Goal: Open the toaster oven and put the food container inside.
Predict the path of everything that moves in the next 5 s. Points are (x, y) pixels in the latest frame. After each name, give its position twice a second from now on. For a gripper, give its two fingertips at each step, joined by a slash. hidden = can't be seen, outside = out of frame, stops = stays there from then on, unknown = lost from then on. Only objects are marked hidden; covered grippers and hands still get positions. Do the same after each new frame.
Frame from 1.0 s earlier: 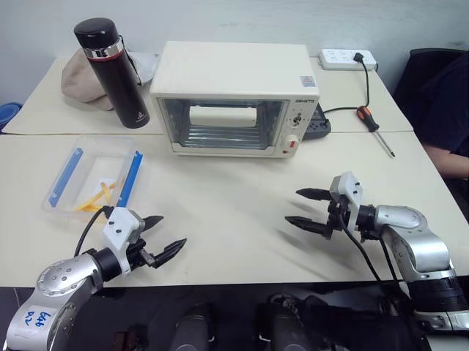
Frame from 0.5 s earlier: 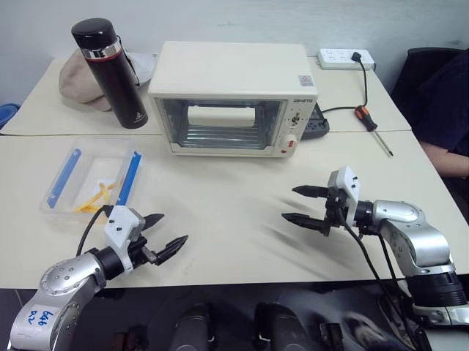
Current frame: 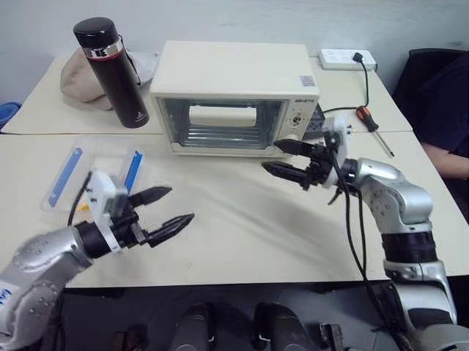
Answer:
glass toaster oven door: (224, 124) (215, 126) (213, 144) (211, 161) (210, 181) (209, 181) (216, 181) stops
clear food container with blue clips: (96, 181) (85, 186) (82, 188) (79, 189) (77, 192) (74, 191) (88, 184) (93, 180) (93, 179) (95, 176) (147, 158)
left gripper: (172, 189)/(194, 214) (163, 154)/(186, 190) (164, 163)/(179, 188) (165, 173)/(173, 185) (171, 197)/(174, 200) (162, 204)/(168, 214) (66, 225)/(98, 224) (42, 218)/(70, 207) (54, 209)/(69, 201) (60, 190)/(65, 185) (110, 149)/(112, 152)
right gripper: (273, 143)/(262, 165) (244, 116)/(232, 137) (267, 139)/(256, 165) (289, 163)/(280, 192) (312, 174)/(305, 209) (279, 161)/(281, 198) (256, 154)/(267, 192) (254, 155)/(265, 193) (261, 157)/(268, 195) (272, 158)/(276, 195) (292, 159)/(289, 194)

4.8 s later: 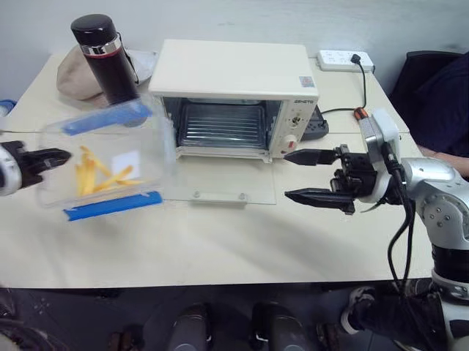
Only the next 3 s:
clear food container with blue clips: (108, 159) (205, 156) (215, 174) (215, 174) (212, 167) (211, 138) (210, 123)
left gripper: (70, 153)/(71, 156) (170, 143)/(172, 146) (186, 146)/(188, 149) (182, 190)/(184, 193) (186, 204)/(189, 207) (186, 145)/(189, 148) (171, 140)/(178, 149)
right gripper: (283, 156)/(284, 193) (305, 162)/(297, 196) (311, 164)/(300, 195) (282, 201)/(277, 215) (251, 207)/(251, 210) (234, 156)/(233, 159) (254, 179)/(253, 181)

